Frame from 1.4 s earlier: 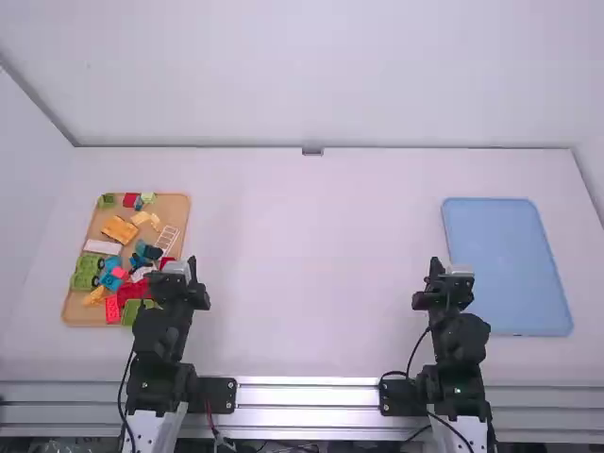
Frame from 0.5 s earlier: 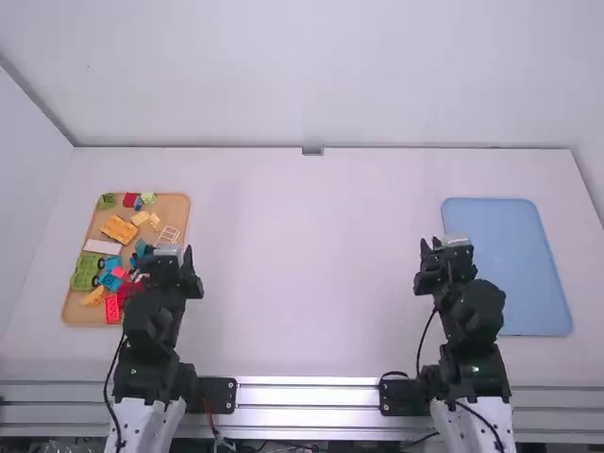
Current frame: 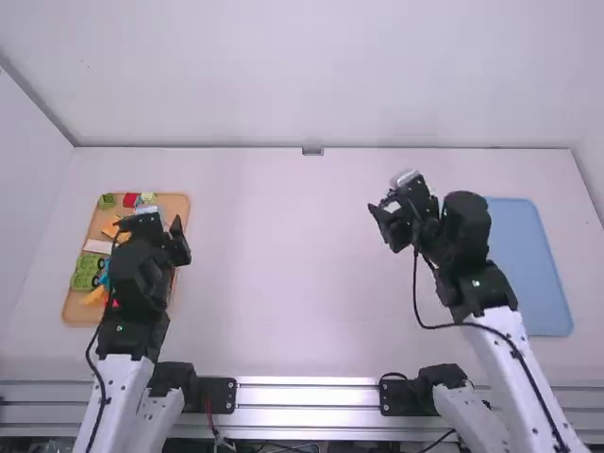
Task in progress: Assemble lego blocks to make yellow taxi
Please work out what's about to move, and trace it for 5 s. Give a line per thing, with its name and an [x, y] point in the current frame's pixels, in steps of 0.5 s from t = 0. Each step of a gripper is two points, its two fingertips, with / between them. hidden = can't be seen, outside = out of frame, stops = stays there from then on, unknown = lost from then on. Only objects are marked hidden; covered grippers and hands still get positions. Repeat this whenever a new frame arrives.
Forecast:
robot's left gripper: [154, 221]/[177, 218] [119, 206]/[153, 192] [83, 208]/[120, 182] [65, 197]/[107, 170] [73, 203]/[111, 178] [105, 232]/[130, 213] [110, 240]/[131, 221] [116, 241]/[132, 226] [115, 238]/[133, 219] [116, 234]/[135, 214] [118, 230]/[131, 216]
robot's right gripper: [367, 204]/[387, 191] [299, 193]/[315, 162] [252, 214]/[257, 175] [243, 215]/[256, 173] [247, 209]/[262, 167] [248, 209]/[262, 168] [247, 209]/[262, 167] [248, 210]/[262, 168] [248, 210]/[262, 168] [248, 209]/[262, 168] [254, 206]/[269, 166]

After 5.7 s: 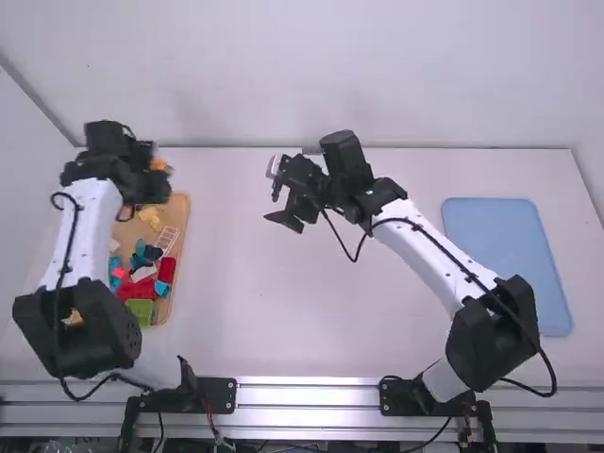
yellow wheeled car base: [154, 169] [269, 245] [298, 269] stops
robot's left gripper: [146, 191]/[170, 191] [275, 242]/[279, 263] [292, 258]/[290, 278] [293, 253]/[291, 287] [242, 192]/[265, 221] [110, 212]/[150, 194] [87, 224]/[118, 195] [100, 203]/[128, 187] [125, 202]/[146, 207] [138, 199]/[151, 209] [131, 194]/[151, 206]
robot's right gripper: [268, 215]/[279, 173] [328, 197]/[350, 156] [336, 210]/[361, 172] [336, 211]/[361, 174] [313, 209]/[336, 171] [264, 221]/[273, 179] [262, 218]/[271, 174] [263, 212]/[275, 170] [263, 210]/[276, 169] [263, 207]/[280, 167] [263, 204]/[279, 164]

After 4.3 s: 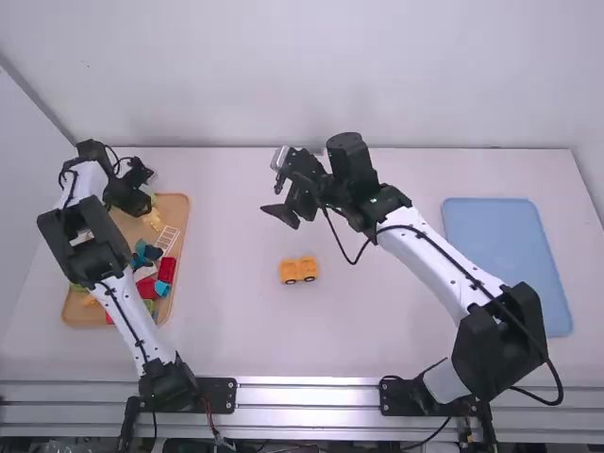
yellow square brick: [148, 214] hidden hidden hidden hidden [141, 207] [158, 206] [217, 227] [263, 244] hidden hidden
robot's left gripper: [135, 202]/[150, 211] [137, 202]/[156, 214] [134, 205]/[150, 218] [137, 217]/[147, 227] [135, 221]/[144, 229] [134, 218]/[141, 223] [132, 201]/[142, 207] [237, 232]/[242, 241] [248, 253]/[259, 252] [256, 267]/[260, 257] [260, 273]/[259, 262]
robot's right gripper: [263, 207]/[279, 167] [263, 204]/[279, 164] [263, 205]/[280, 166] [263, 205]/[280, 166] [263, 205]/[280, 166] [263, 206]/[280, 166] [270, 205]/[289, 168] [297, 208]/[313, 173] [325, 238]/[326, 195] [323, 241]/[321, 197] [323, 241]/[321, 197]

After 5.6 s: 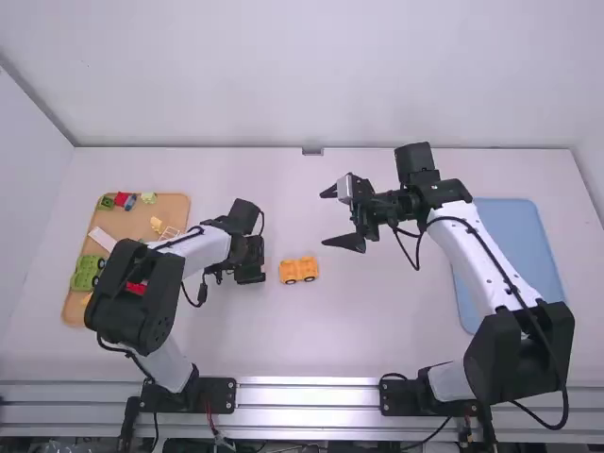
yellow square brick: hidden [253, 270] [253, 270] [253, 270] [253, 270] [254, 267] [255, 265] [255, 264] [254, 259] [265, 257] [285, 263]
robot's left gripper: [262, 279]/[260, 256] [253, 265]/[254, 253] [221, 221]/[236, 214] [229, 220]/[234, 257] [251, 240]/[246, 278] [258, 255]/[256, 280] [259, 258]/[258, 279] [256, 259]/[255, 270] [257, 261]/[257, 270] [269, 255]/[268, 265] [287, 259]/[287, 269]
robot's right gripper: [323, 241]/[321, 197] [323, 241]/[321, 197] [321, 232]/[322, 187] [321, 230]/[323, 187] [316, 234]/[316, 189] [315, 235]/[316, 192] [327, 241]/[334, 201] [325, 258]/[331, 221] [320, 284]/[318, 249] [303, 290]/[299, 254] [303, 286]/[302, 251]

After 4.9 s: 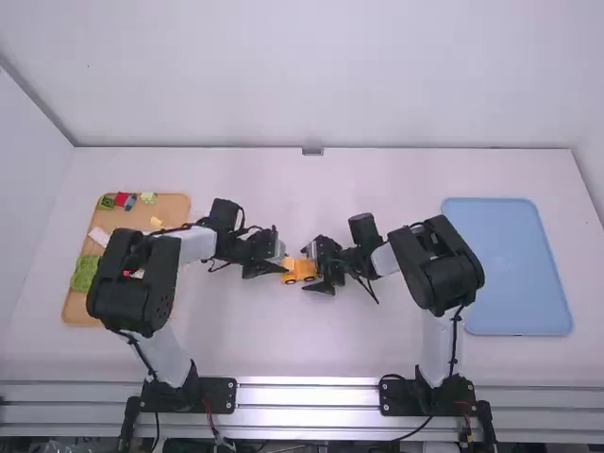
yellow wheeled car base: [298, 270] [298, 270] [300, 267] [303, 262] stops
yellow square brick: [285, 263] [285, 261] [287, 260] [290, 257] [293, 255] stops
robot's left gripper: [287, 259]/[286, 269] [286, 258]/[286, 267] [290, 256]/[291, 266] [292, 248]/[293, 258] [293, 249]/[293, 259] [297, 250]/[297, 260] stops
robot's right gripper: [303, 287]/[302, 251] [300, 285]/[298, 252] [302, 275]/[302, 255] [304, 269]/[305, 249] stops

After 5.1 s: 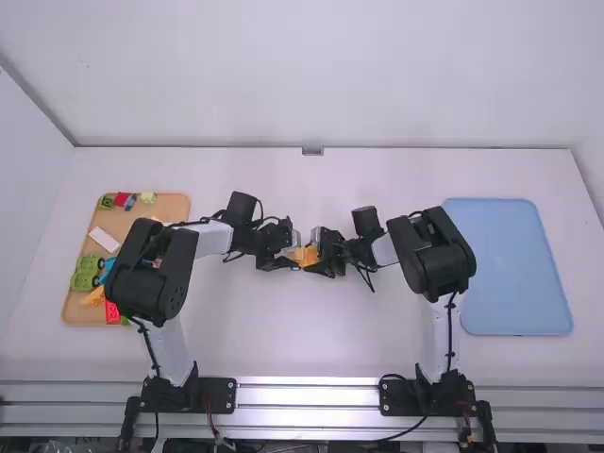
robot's left gripper: [296, 245]/[297, 264] [294, 245]/[295, 254] [295, 252]/[295, 252] [299, 252]/[299, 252] [298, 251]/[298, 252] [283, 210]/[293, 244] [218, 189]/[250, 208] [151, 194]/[192, 191] [91, 212]/[135, 191] [117, 201]/[151, 189] [150, 218]/[165, 213]
robot's right gripper: [305, 267]/[306, 248] [305, 267]/[306, 248] [305, 267]/[307, 248] [307, 266]/[309, 246] [307, 266]/[309, 246] [304, 273]/[306, 245] [318, 248]/[326, 214] [279, 225]/[287, 186] [261, 230]/[270, 190] [263, 230]/[272, 190] [265, 227]/[275, 188]

